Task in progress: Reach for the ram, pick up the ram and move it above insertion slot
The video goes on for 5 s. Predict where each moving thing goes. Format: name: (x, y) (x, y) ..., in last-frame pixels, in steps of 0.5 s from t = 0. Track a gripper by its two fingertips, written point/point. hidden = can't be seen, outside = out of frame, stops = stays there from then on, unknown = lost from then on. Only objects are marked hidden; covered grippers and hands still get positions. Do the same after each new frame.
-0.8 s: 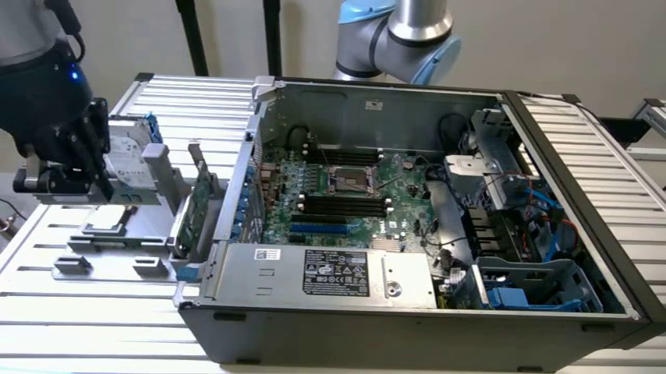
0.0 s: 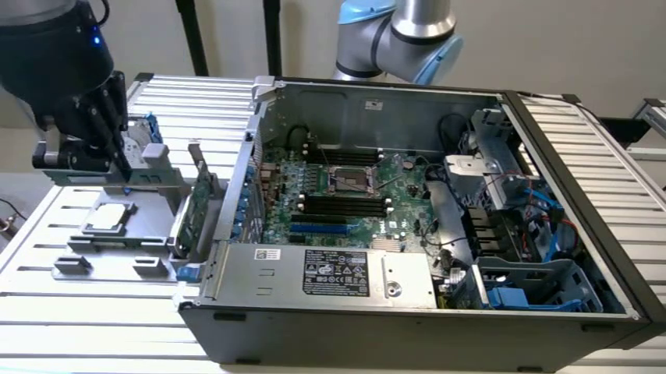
green RAM module: (113, 177) (130, 167) (148, 157) (169, 154) (191, 153) (213, 151) (235, 151) (258, 152) (282, 152) (302, 151) (321, 149)
gripper: (123, 179)/(122, 181) (142, 168)/(141, 170) (161, 158)/(161, 161) (183, 152)/(182, 155) (205, 150)/(205, 152) (228, 150)/(228, 153) (250, 151)/(250, 153) (273, 152)/(273, 154) (295, 153)/(295, 155) (317, 153)/(317, 155) (334, 151)/(335, 153)

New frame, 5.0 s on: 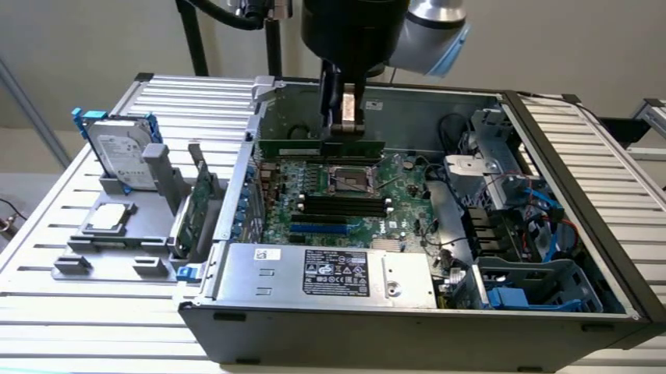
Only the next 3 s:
green RAM module: (321, 149) (328, 145) (335, 142) (342, 138) (348, 140) stops
gripper: (334, 151)/(335, 153) (342, 145)/(343, 147) (348, 141)/(348, 143) (353, 140)/(353, 142) (359, 142)/(359, 144) stops

